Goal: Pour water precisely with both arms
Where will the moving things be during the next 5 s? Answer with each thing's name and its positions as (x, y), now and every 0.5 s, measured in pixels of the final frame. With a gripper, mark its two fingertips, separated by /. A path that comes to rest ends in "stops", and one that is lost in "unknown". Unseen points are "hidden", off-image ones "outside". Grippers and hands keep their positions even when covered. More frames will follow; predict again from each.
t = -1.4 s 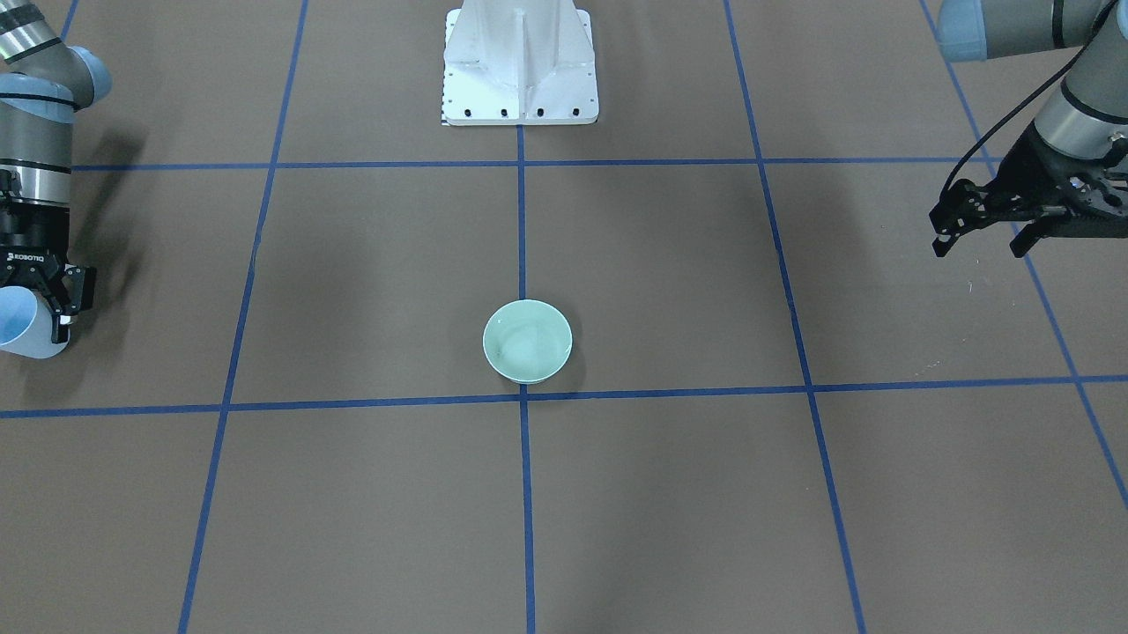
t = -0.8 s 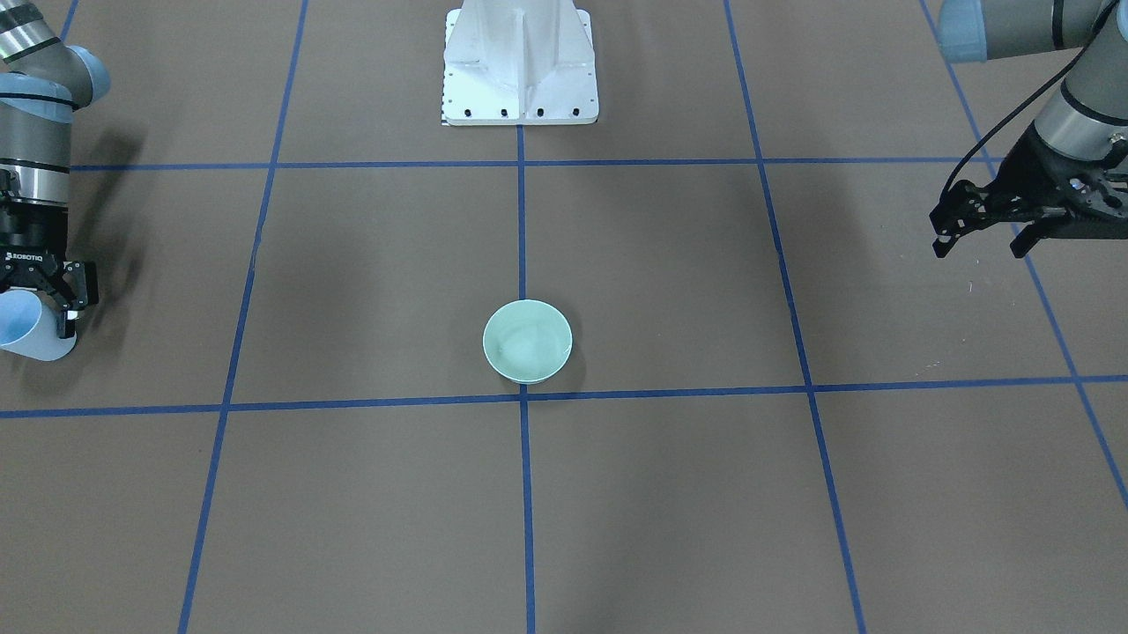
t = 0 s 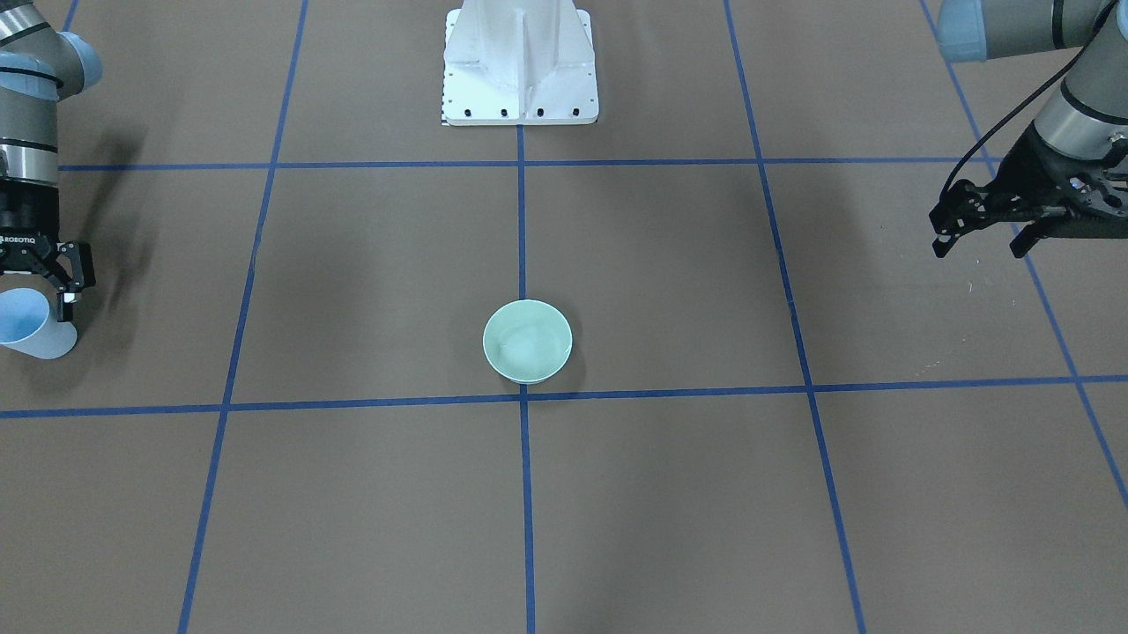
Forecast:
robot's left gripper: (1010, 252)/(938, 251) (1010, 252)/(938, 250) (1009, 251)/(937, 249) (1008, 249)/(936, 247) (983, 251)/(911, 247) (810, 259)/(744, 257) (664, 272)/(600, 275) (615, 299)/(553, 303) (601, 320)/(542, 322) (582, 322)/(550, 323) (562, 323)/(560, 323)
robot's right gripper: (70, 316)/outside (78, 308)/(2, 307) (66, 307)/outside (35, 311)/outside outside outside outside outside outside stops

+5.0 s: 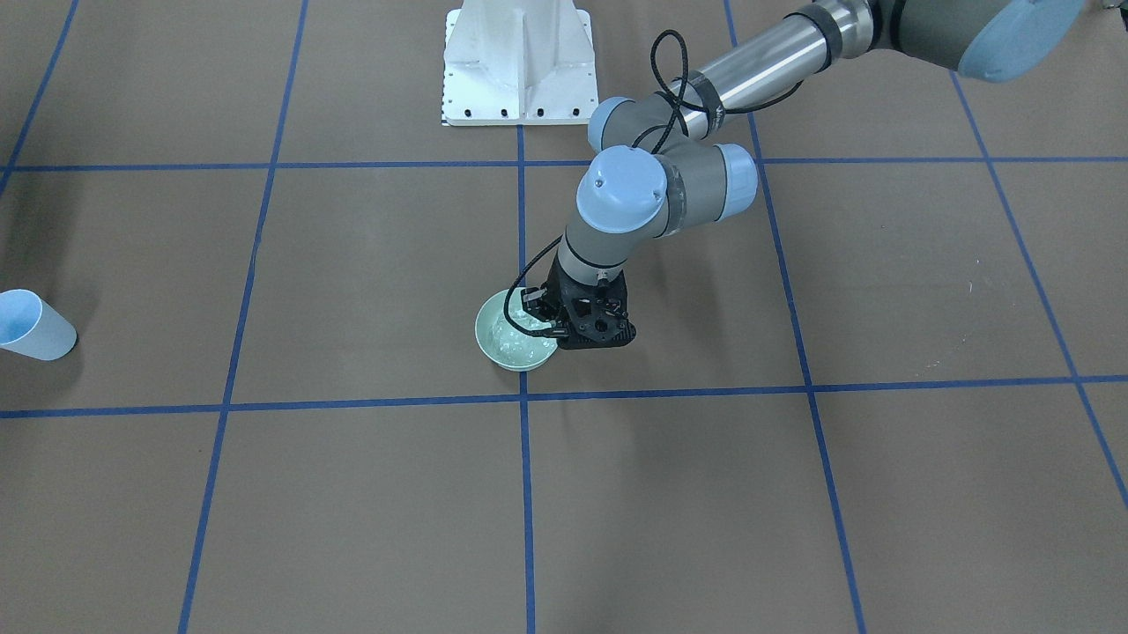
pale green bowl: (518, 329) (603, 297) (688, 265) (772, 241) (851, 231) (912, 216) (943, 213) stops
robot's left gripper: (562, 323)/(560, 323) (571, 307)/(569, 307) (683, 258)/(681, 258) (822, 239)/(819, 239) (889, 232)/(887, 231) (952, 218)/(950, 218) (978, 216)/(976, 216) (984, 219)/(980, 218) (1001, 221)/(969, 218) (1031, 220)/(975, 212) outside/(1067, 229)

